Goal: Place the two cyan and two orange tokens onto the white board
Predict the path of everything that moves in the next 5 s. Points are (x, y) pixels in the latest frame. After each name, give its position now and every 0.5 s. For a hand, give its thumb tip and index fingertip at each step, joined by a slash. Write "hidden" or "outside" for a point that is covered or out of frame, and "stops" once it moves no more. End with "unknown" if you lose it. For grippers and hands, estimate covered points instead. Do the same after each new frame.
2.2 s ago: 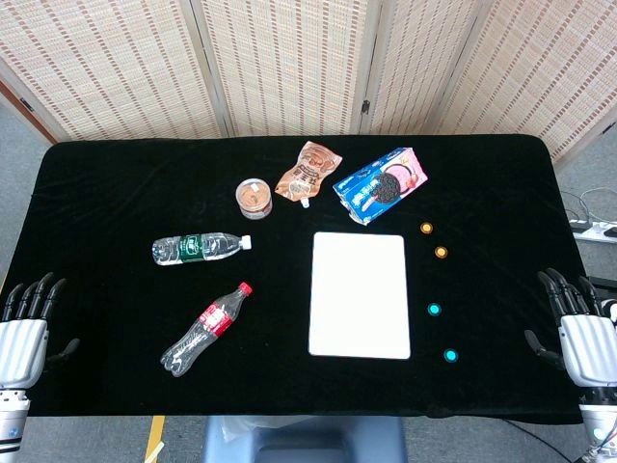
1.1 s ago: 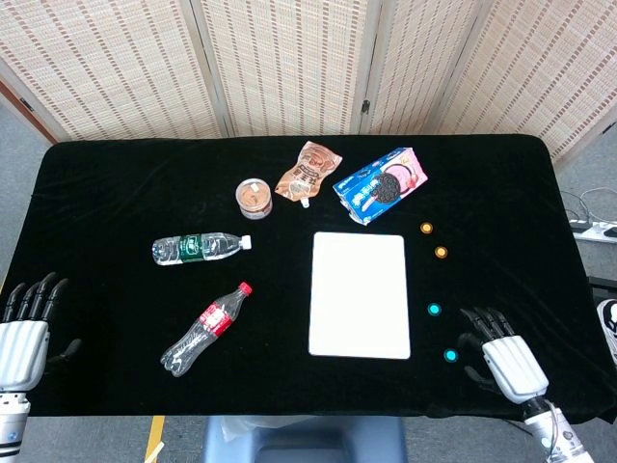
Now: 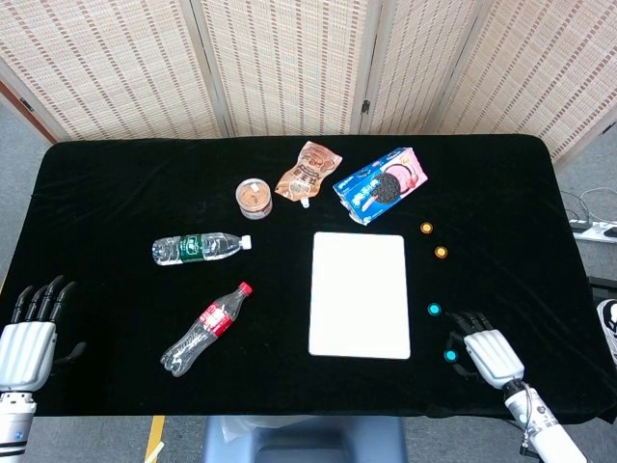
cyan round token: (450, 356) (450, 356) (450, 356) (410, 337) (362, 325) (354, 331) stops
right robot hand: (454, 365)/(447, 347) (452, 363)/(447, 347) (451, 362)/(448, 349) (412, 344)/(406, 329) (367, 332)/(354, 314) (384, 330)/(365, 299) (427, 322)/(417, 294) (439, 320)/(432, 299) (436, 316)/(430, 300) (435, 315)/(430, 300) (423, 317)/(417, 303)

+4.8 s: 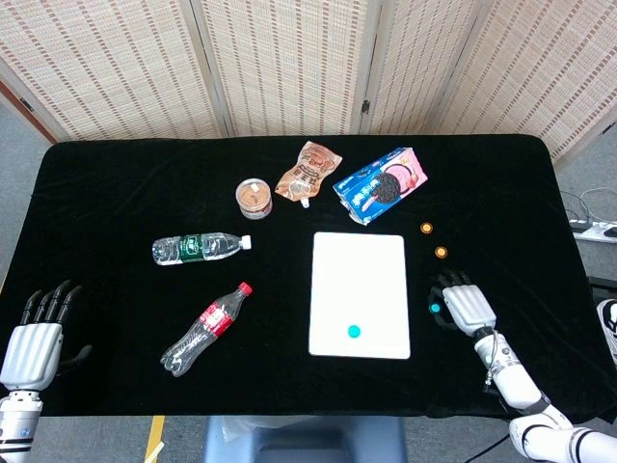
cyan round token: (435, 308) (402, 313) (376, 326) (374, 331) stops
orange round token: (441, 252) (441, 252) (441, 252) (441, 252) hidden (441, 252) (441, 252) (441, 252) (438, 252) (409, 259) (369, 285)
right robot hand: (436, 314)/(431, 301) (404, 320)/(395, 306) (380, 334)/(367, 318) (377, 339)/(362, 317) (411, 306)/(400, 284) (441, 276)/(435, 256) (448, 261)/(443, 245) (445, 257)/(441, 244) (440, 258)/(437, 245) (412, 267)/(406, 253) (373, 292)/(363, 279)

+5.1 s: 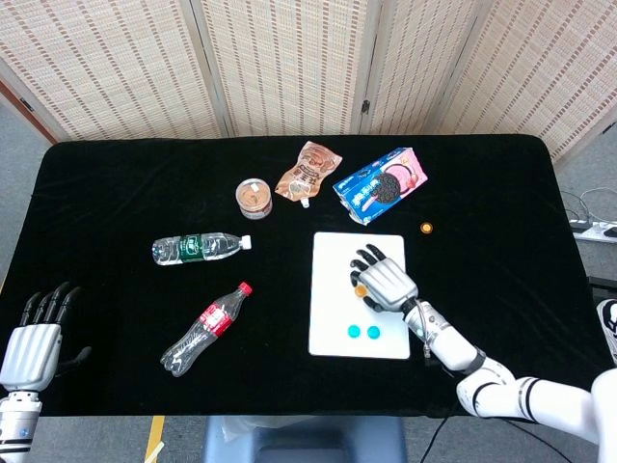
orange round token: (426, 228) (426, 228) (426, 228) (426, 228) (426, 228) (426, 228) (426, 228) (426, 229) (426, 230) (416, 235) (391, 258)
right robot hand: (365, 298)/(355, 285) (358, 302)/(348, 289) (368, 286)/(357, 267) (391, 262)/(382, 237) (423, 240)/(422, 223) (428, 236)/(426, 219) (430, 236)/(428, 221) (428, 236)/(426, 223) (427, 237)/(425, 224) (417, 242)/(413, 228) (394, 265)/(386, 251)

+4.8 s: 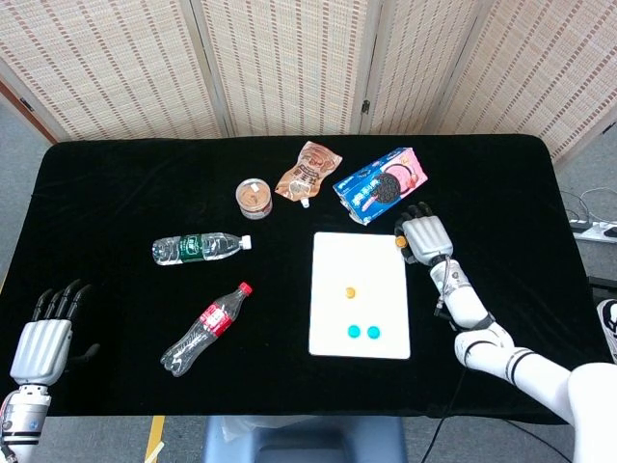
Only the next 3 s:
orange round token: (401, 241) (375, 283) (369, 292) stops
right robot hand: (403, 249)/(397, 234) (380, 289)/(369, 276) (374, 299)/(363, 286) (372, 300)/(360, 286) (374, 298)/(357, 277) (437, 269)/(424, 231) (496, 306)/(496, 255)

